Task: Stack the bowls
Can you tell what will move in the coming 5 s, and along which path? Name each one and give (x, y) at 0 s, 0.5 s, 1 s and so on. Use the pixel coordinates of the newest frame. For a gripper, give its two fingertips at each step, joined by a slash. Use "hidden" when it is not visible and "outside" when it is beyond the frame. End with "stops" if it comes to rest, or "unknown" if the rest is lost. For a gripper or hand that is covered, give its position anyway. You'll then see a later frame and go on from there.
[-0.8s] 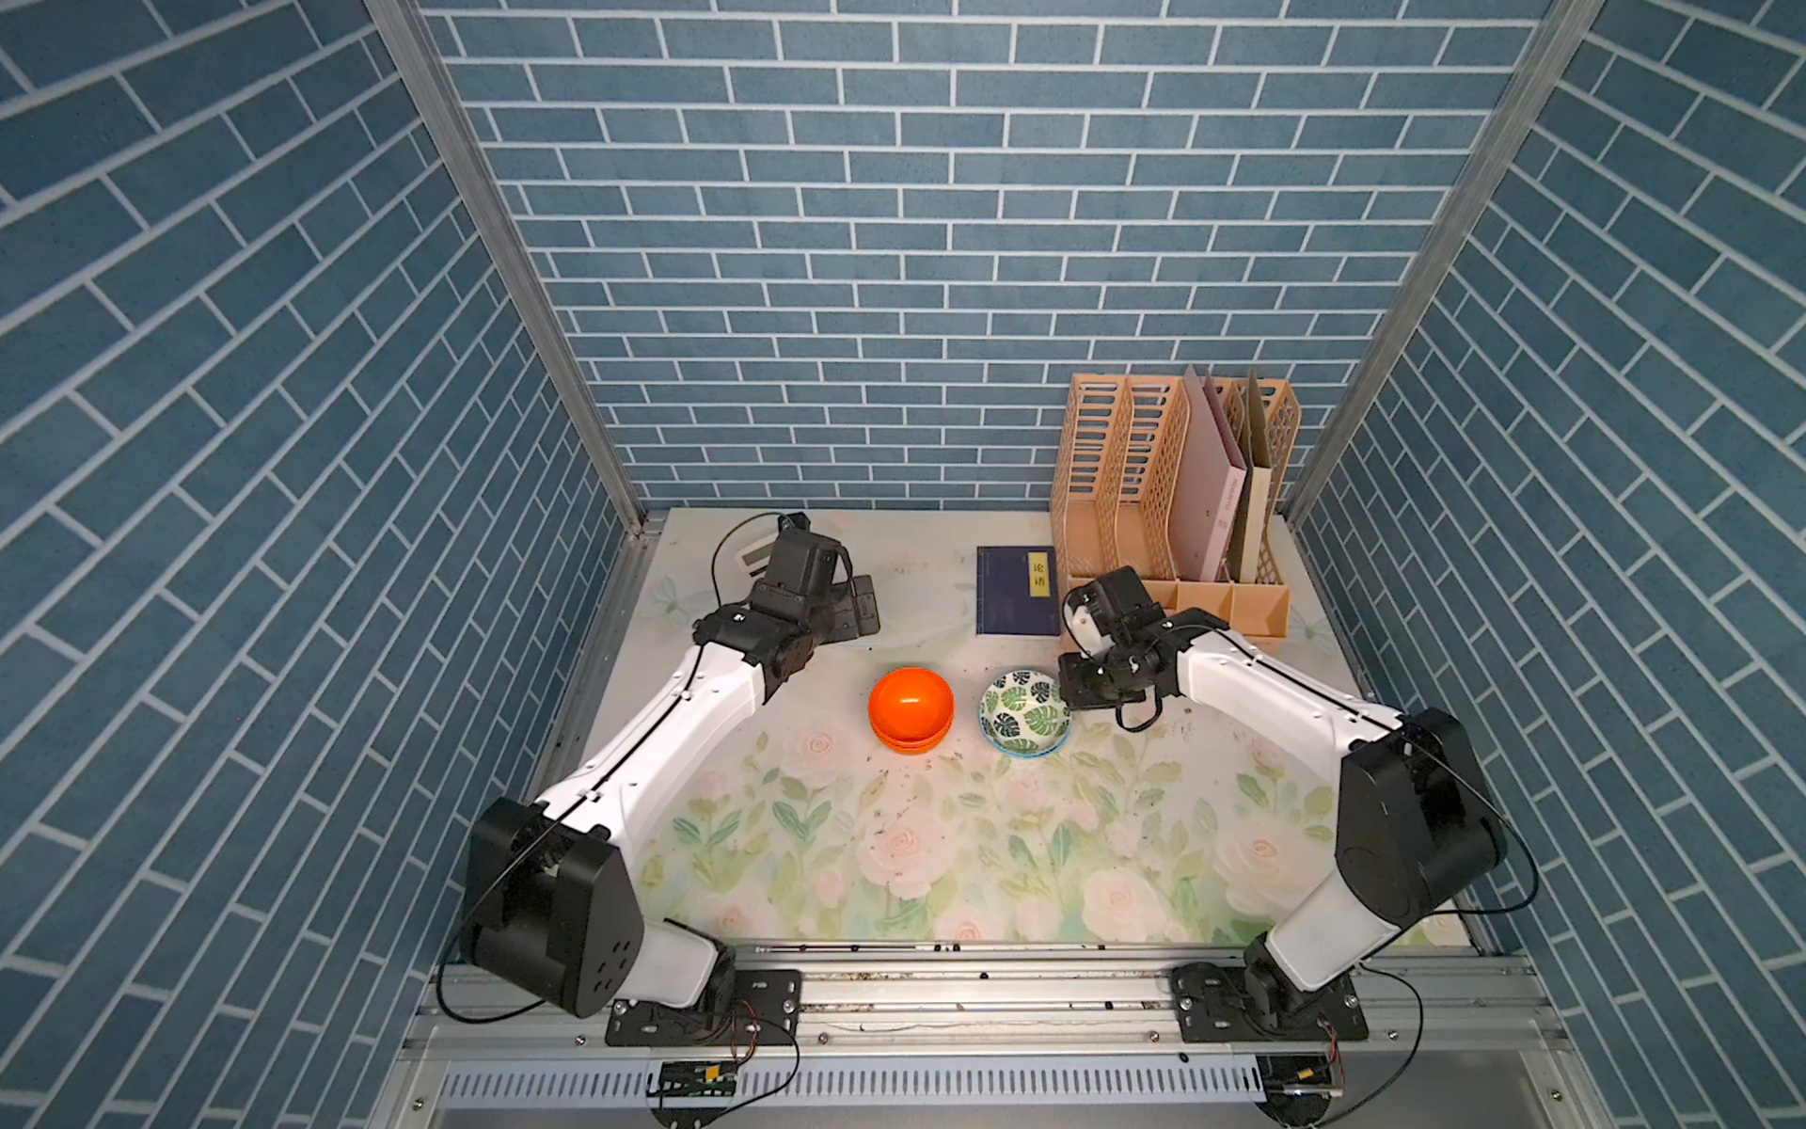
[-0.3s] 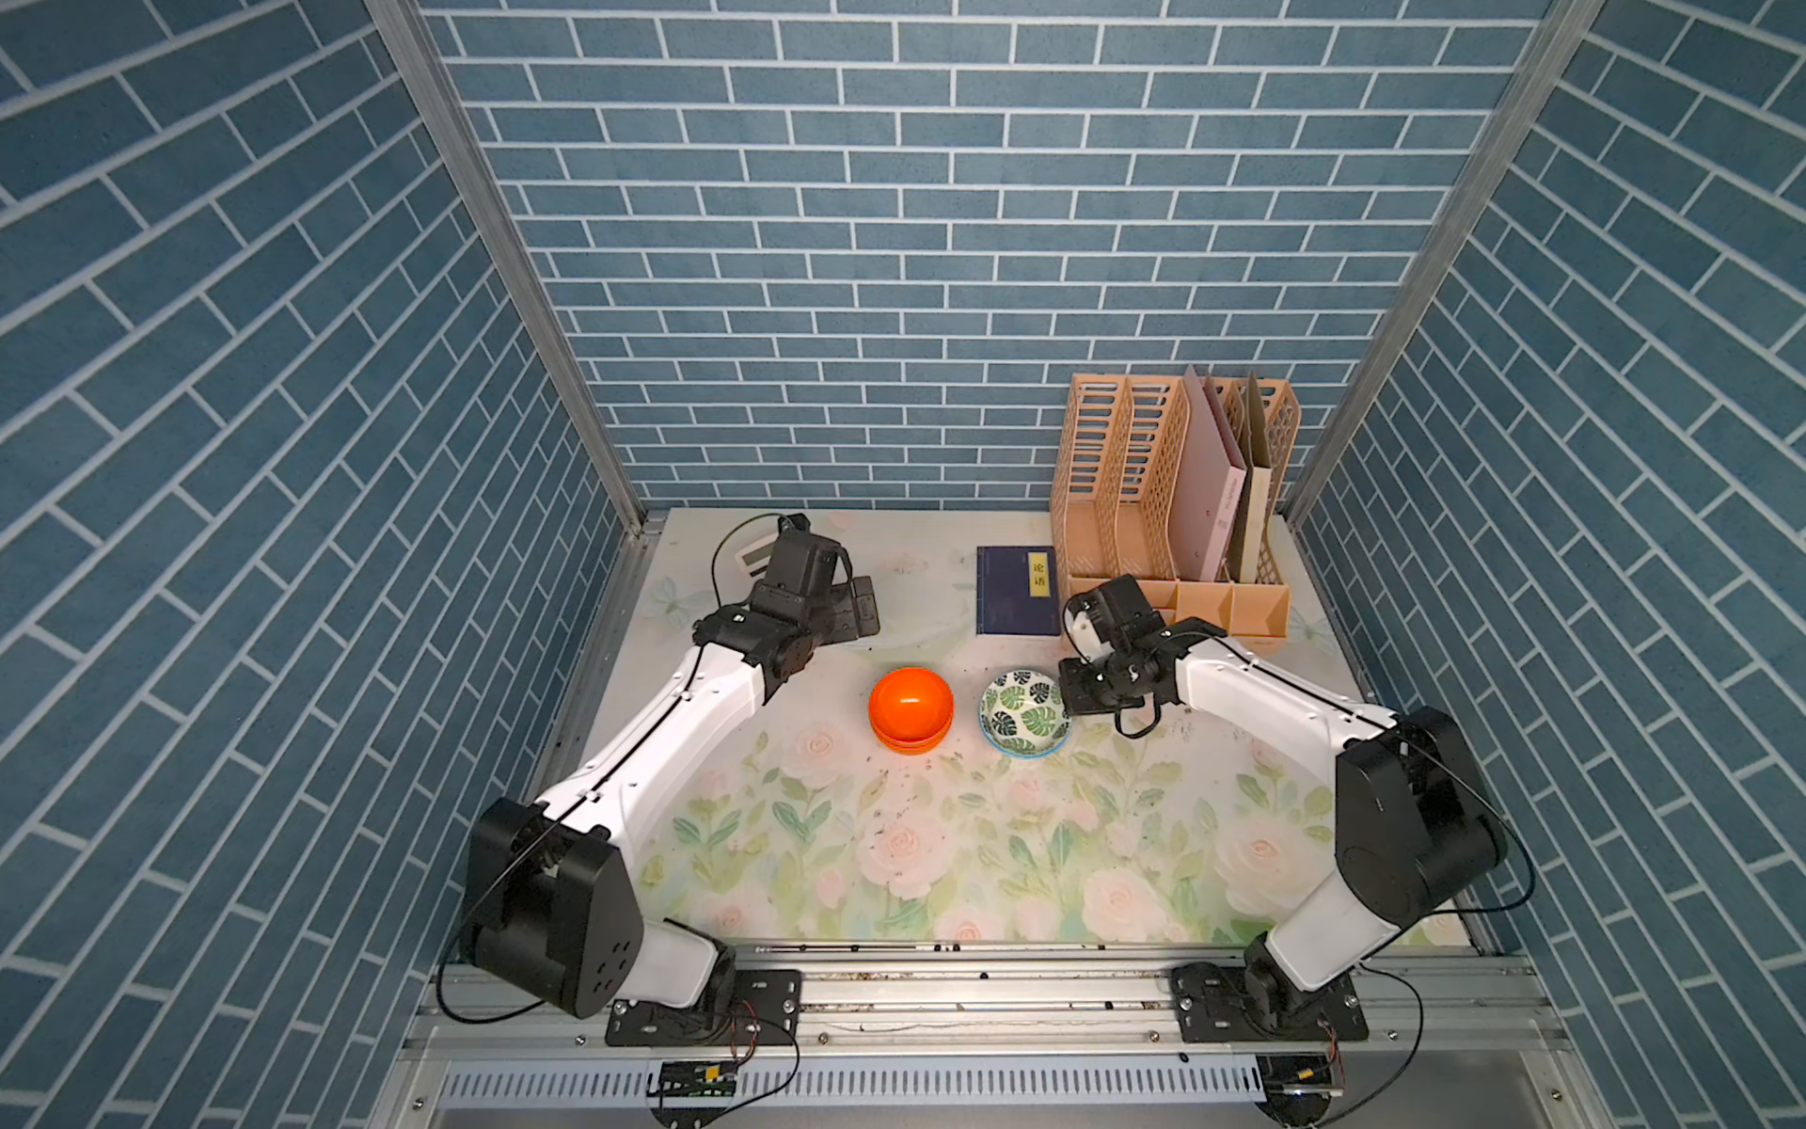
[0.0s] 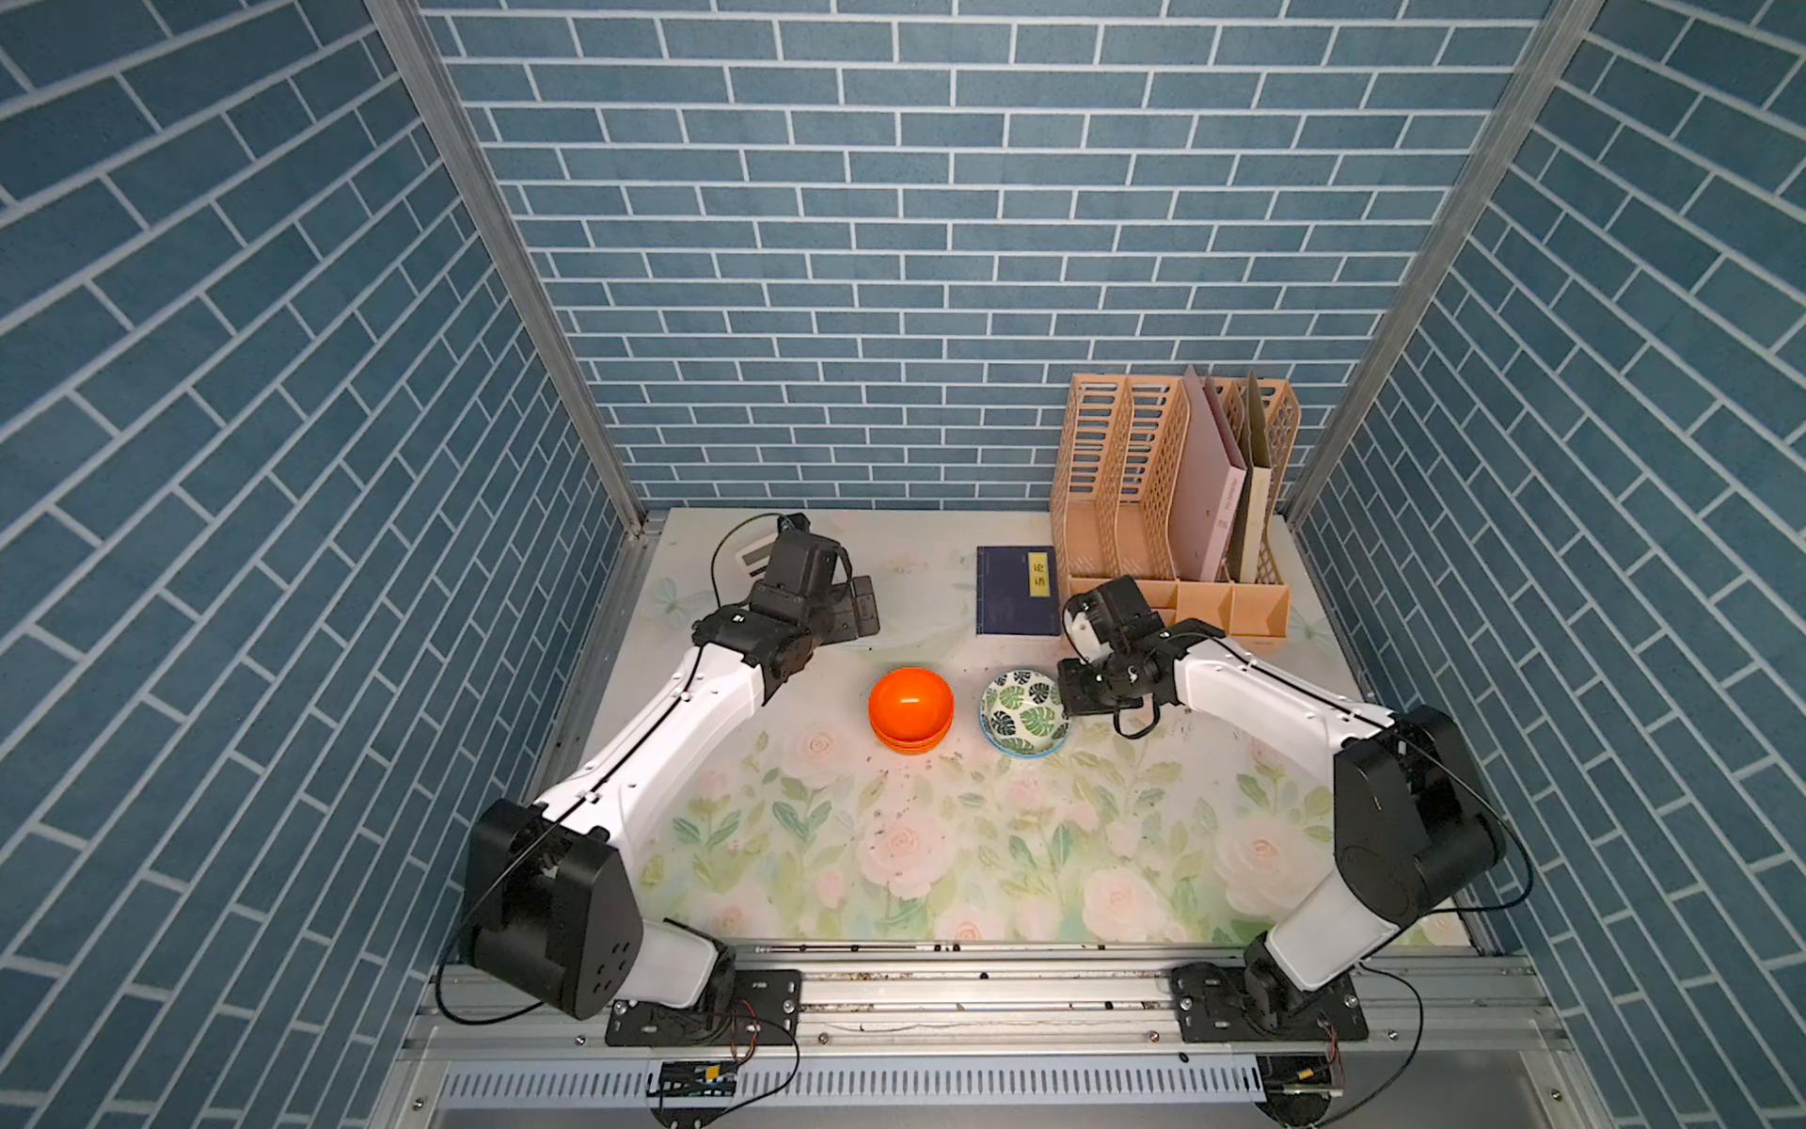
robot's left gripper: (793, 611)/(865, 598) (794, 612)/(866, 599) (793, 611)/(865, 599) (793, 611)/(865, 599) (792, 611)/(864, 599) (790, 611)/(862, 599) (787, 612)/(858, 600) (739, 604)/(812, 587) (703, 633)/(774, 622) (690, 657)/(760, 649) (701, 667)/(772, 661)
robot's right gripper: (1062, 699)/(1069, 698) (1038, 666)/(1060, 662) (1023, 671)/(1044, 665) (1018, 675)/(1039, 669) (1015, 669)/(1036, 663) (1004, 671)/(1025, 663) (1007, 667)/(1030, 659) (1077, 623)/(1146, 622) (1213, 646)/(1287, 663) (1200, 659)/(1273, 669) (1204, 667)/(1277, 678)

